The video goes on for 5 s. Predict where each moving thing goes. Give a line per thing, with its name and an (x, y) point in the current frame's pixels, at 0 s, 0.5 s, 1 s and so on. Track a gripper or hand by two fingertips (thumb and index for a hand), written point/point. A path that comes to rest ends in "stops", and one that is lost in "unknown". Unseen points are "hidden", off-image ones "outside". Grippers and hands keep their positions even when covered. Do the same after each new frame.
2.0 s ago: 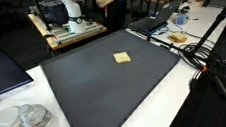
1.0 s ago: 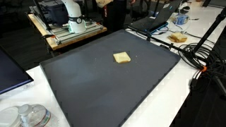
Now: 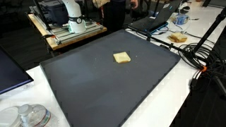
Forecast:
human hand on the right: (132, 6)/(133, 9) outside outside outside outside outside (128, 4)/(131, 7) (129, 11)/(130, 14) (131, 8)/(133, 10) (125, 5)/(126, 8) (123, 4)/(124, 7)

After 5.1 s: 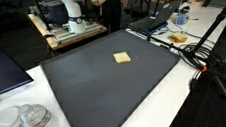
gripper: outside (132, 18)/(134, 18) (130, 34)/(133, 34) (130, 37)/(132, 38) (130, 39)/(132, 39) (132, 44)/(134, 44) (134, 47)/(136, 48) (134, 48)/(136, 48) (134, 44)/(136, 45) (131, 42)/(133, 42) (126, 41)/(128, 40)

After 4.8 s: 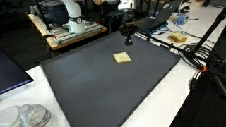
gripper: (128, 42)/(130, 41) (123, 39)/(125, 38) (122, 39)/(124, 38) (121, 39)/(124, 38) (114, 42)/(117, 40) (112, 47)/(115, 45) (116, 52)/(119, 51) (121, 55)/(124, 53) (127, 57)/(130, 56) (130, 60)/(133, 59) (137, 59)/(140, 58)

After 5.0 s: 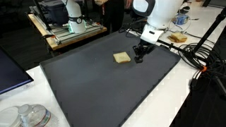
gripper: (137, 59)/(140, 58) (135, 56)/(138, 56) (127, 52)/(130, 52) (123, 51)/(126, 50) (120, 54)/(123, 54) (117, 57)/(120, 57) (117, 59)/(120, 58) stops

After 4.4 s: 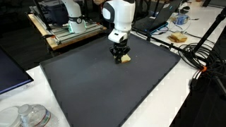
gripper: (117, 60)/(119, 59) (117, 60)/(119, 59) (117, 60)/(119, 59) (117, 60)/(119, 59) (117, 60)/(119, 60) (117, 60)/(119, 60) (117, 60)/(119, 60) (117, 61)/(119, 60) (117, 60)/(119, 60) (118, 58)/(120, 57) (121, 53)/(123, 52)

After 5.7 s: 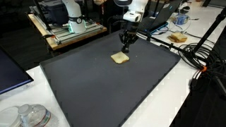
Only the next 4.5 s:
gripper: (124, 49)/(127, 49) (127, 50)/(130, 50) (128, 51)/(131, 52) (128, 53)/(130, 54) (129, 54)/(132, 55) (129, 54)/(131, 54) (122, 53)/(125, 53) (120, 54)/(123, 54) (117, 60)/(120, 59) (113, 63)/(116, 61)

